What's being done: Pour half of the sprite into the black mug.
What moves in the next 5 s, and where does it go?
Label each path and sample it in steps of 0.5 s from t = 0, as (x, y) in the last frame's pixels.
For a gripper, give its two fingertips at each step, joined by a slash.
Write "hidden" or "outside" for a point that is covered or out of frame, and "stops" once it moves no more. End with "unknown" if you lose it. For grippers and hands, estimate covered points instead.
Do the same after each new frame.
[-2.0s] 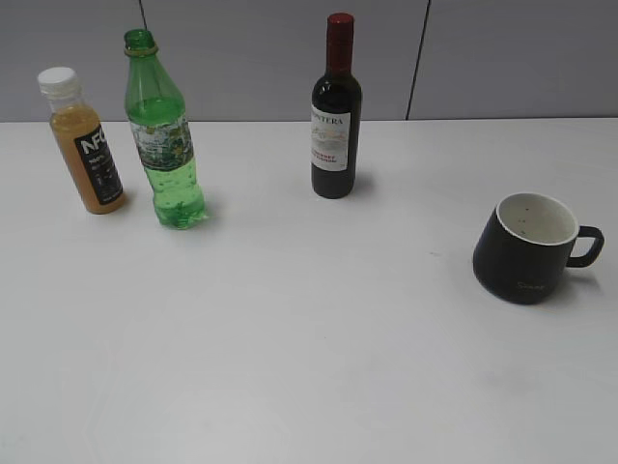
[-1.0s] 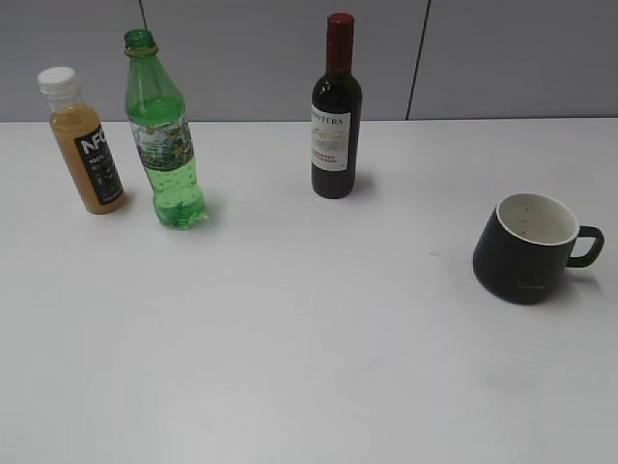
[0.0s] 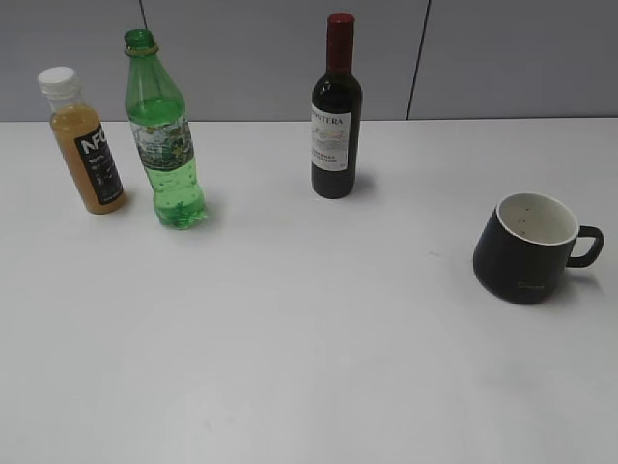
robot's right gripper: outside outside outside outside outside (610, 282)/outside (596, 266)/outside (592, 257)/outside (585, 260)/outside (585, 245)/outside (576, 245)/outside

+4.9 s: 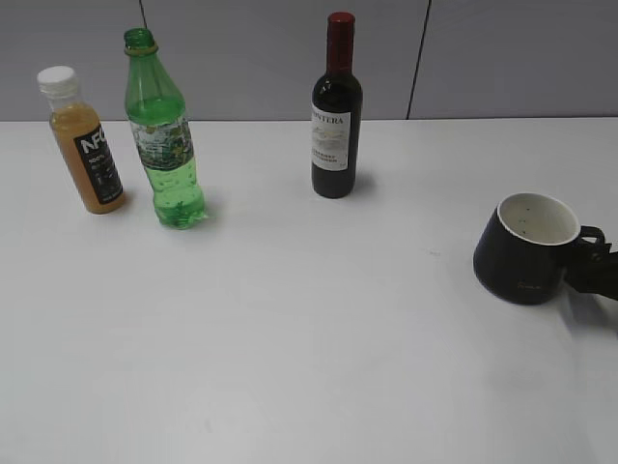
black mug: (530, 248) (530, 248) (536, 247) (532, 250) (532, 242) (513, 248) (464, 245) (365, 232) (287, 255) (272, 269) (275, 281)
robot's right gripper: (577, 245)/outside (577, 242)/outside (588, 238)/(603, 238) (582, 237)/(588, 237) (579, 223)/(583, 222) (545, 215)/(549, 214) (483, 201)/(486, 199) (375, 181)/(377, 178) (295, 203)/(298, 200) (283, 222)/(285, 220) (291, 226)/(293, 224)

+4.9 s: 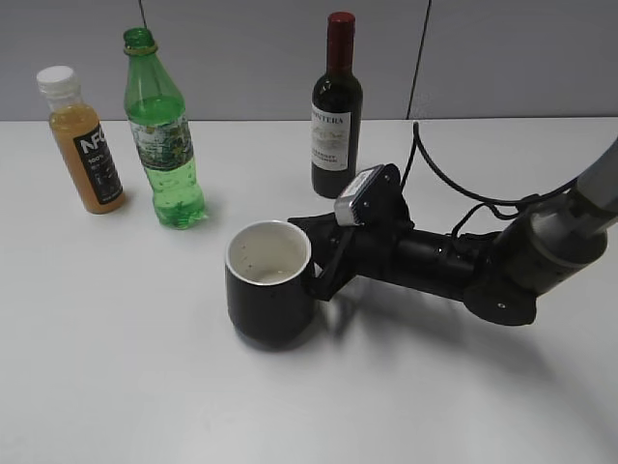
black mug: (274, 281) (277, 278) (282, 276) (288, 275) stops
robot's right gripper: (287, 230)/(289, 227) (294, 232)/(298, 229) (303, 246)/(315, 236) (326, 251)/(351, 234) (362, 252)/(393, 234) (447, 178)/(488, 166) (468, 151)/(509, 144) (501, 103)/(550, 100) (557, 134)/(610, 123) (606, 194)/outside outside

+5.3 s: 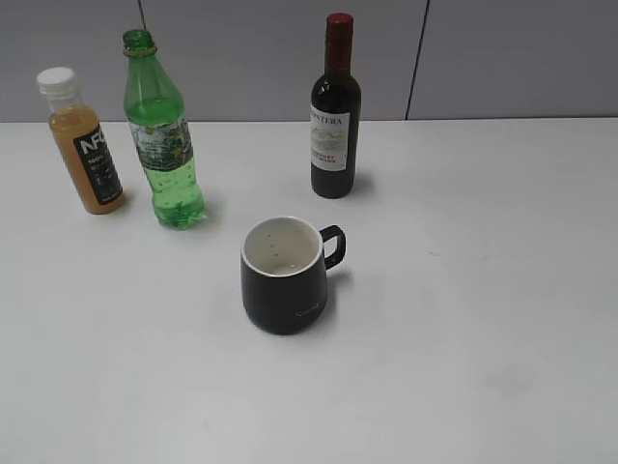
robot's left gripper: outside outside outside outside outside outside outside outside/(51, 24) (54, 89)/(121, 111) (99, 129)/(157, 146) (118, 134)/(173, 149)

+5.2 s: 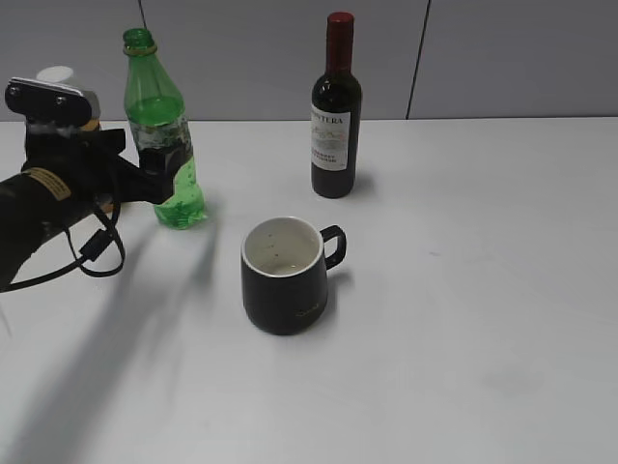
green Sprite bottle: (163, 137) (163, 137) (164, 135) (151, 127) (138, 119) (119, 128) (95, 158) (84, 170) (87, 174) (84, 176) (91, 182)
robot's left gripper: (127, 137)/(181, 152) (151, 140)/(201, 153) (160, 139)/(207, 149) (166, 138)/(199, 145) (143, 122)/(180, 129) (108, 142)/(152, 152) (84, 161)/(132, 181) (75, 156)/(118, 187) (77, 150)/(110, 189) (60, 150)/(87, 190) (71, 153)/(90, 195)

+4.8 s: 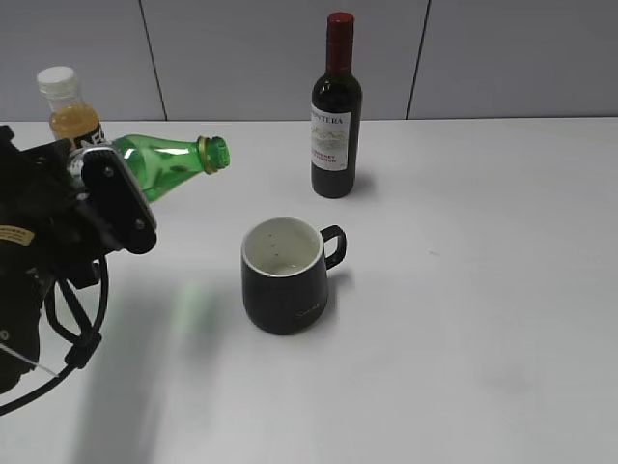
green Sprite bottle: (82, 178) (101, 187) (107, 181) (107, 180) (107, 180) (107, 179) (104, 179) (97, 171) (89, 160) (86, 146) (108, 118)
robot's left gripper: (63, 150)/(87, 191) (77, 154)/(93, 196) (88, 143)/(99, 185) (89, 142)/(98, 184) (90, 141)/(97, 183) (89, 141)/(96, 182) (84, 142)/(91, 183) (83, 142)/(90, 183) (82, 138)/(101, 179) (83, 142)/(129, 163) (114, 121)/(159, 129)

